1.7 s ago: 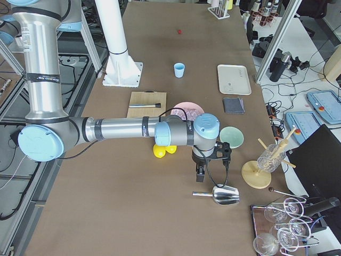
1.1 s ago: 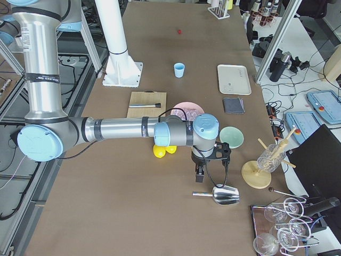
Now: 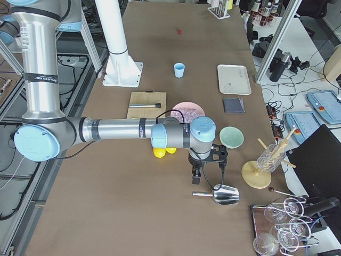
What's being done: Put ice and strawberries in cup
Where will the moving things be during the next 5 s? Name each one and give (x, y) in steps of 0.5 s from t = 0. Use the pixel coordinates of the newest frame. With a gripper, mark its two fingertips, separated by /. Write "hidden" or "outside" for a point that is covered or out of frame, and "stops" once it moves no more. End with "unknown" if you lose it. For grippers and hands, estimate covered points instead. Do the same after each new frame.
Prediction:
robot's right gripper: (196, 162)/(195, 181) (194, 163)/(193, 182) (194, 163)/(192, 182) (193, 164)/(192, 182) (193, 163)/(192, 182) (194, 162)/(192, 181) (193, 162)/(192, 180) (194, 160)/(193, 179) (199, 152)/(198, 170) (203, 125)/(204, 140) (201, 106)/(201, 120)

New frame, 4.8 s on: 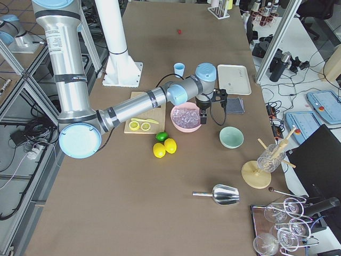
clear ice cube: (189, 121) (189, 121) (189, 121) (189, 121) (189, 121) (189, 121) (189, 121) (190, 118) (191, 113) (191, 107) (189, 92)
robot's right gripper: (202, 110)/(203, 125) (198, 103)/(197, 116) (193, 105)/(192, 117) (192, 109)/(191, 119) (191, 112)/(190, 121) (190, 113)/(190, 122) (189, 114)/(189, 122) (189, 116)/(188, 122) (190, 111)/(190, 117) (193, 101)/(192, 107) (191, 85)/(190, 90)

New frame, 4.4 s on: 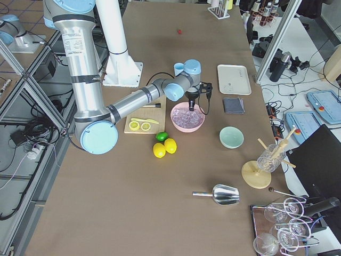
clear ice cube: (191, 110) (189, 95) (186, 84) (183, 75) (179, 67) hidden hidden hidden hidden hidden hidden
robot's right gripper: (192, 104)/(192, 110) (191, 87)/(191, 93) (186, 74)/(186, 80) (182, 63)/(181, 68) (179, 61)/(179, 66) (178, 61)/(177, 66) (178, 61)/(178, 66) (179, 59)/(178, 66) (183, 55)/(181, 65) (190, 63)/(188, 74) (189, 77)/(188, 88)

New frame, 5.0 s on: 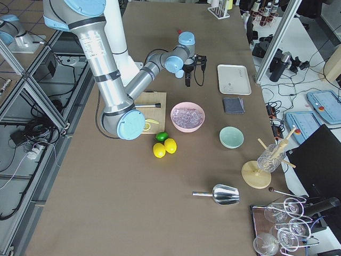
robot's right gripper: (189, 76)/(188, 87) (188, 89)/(188, 100) (189, 100)/(186, 111) (194, 107)/(188, 115) (193, 107)/(187, 114) (190, 107)/(184, 113) (189, 110)/(183, 115) (188, 113)/(183, 118) (186, 114)/(181, 118) (185, 115)/(181, 119) (186, 115)/(183, 117)

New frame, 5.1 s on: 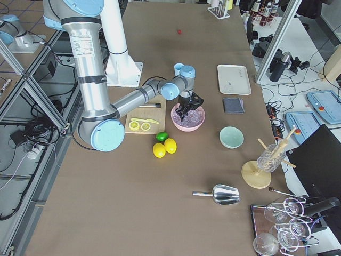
clear ice cube: (179, 113) (180, 97) (180, 82) (181, 70) hidden hidden hidden hidden hidden hidden hidden
robot's left gripper: outside outside outside outside outside outside outside outside outside/(200, 3) (194, 10)/(193, 14) (189, 19)/(188, 23)
robot's right gripper: (187, 114)/(184, 116) (191, 104)/(188, 106) (190, 81)/(188, 84) (181, 65)/(180, 68) (176, 62)/(175, 65) (178, 62)/(177, 65) (179, 62)/(177, 65) (182, 58)/(178, 67) (189, 68)/(185, 78) (195, 85)/(193, 96) (197, 94)/(196, 105)

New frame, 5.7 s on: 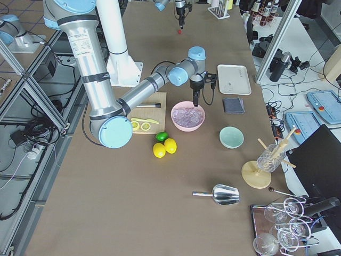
red strawberry: (180, 32) (180, 32) (180, 32) (180, 32) (180, 32) (180, 30) (185, 33) (190, 35) hidden hidden hidden
robot's left gripper: (182, 25)/(181, 29) (181, 26)/(179, 30) (180, 27)/(178, 32) (179, 29)/(177, 33) (179, 31)/(178, 33) (180, 28)/(179, 30) (185, 24)/(185, 25) (189, 35)/(190, 36) (182, 51)/(183, 52) (179, 62)/(180, 63) (180, 66)/(180, 67)

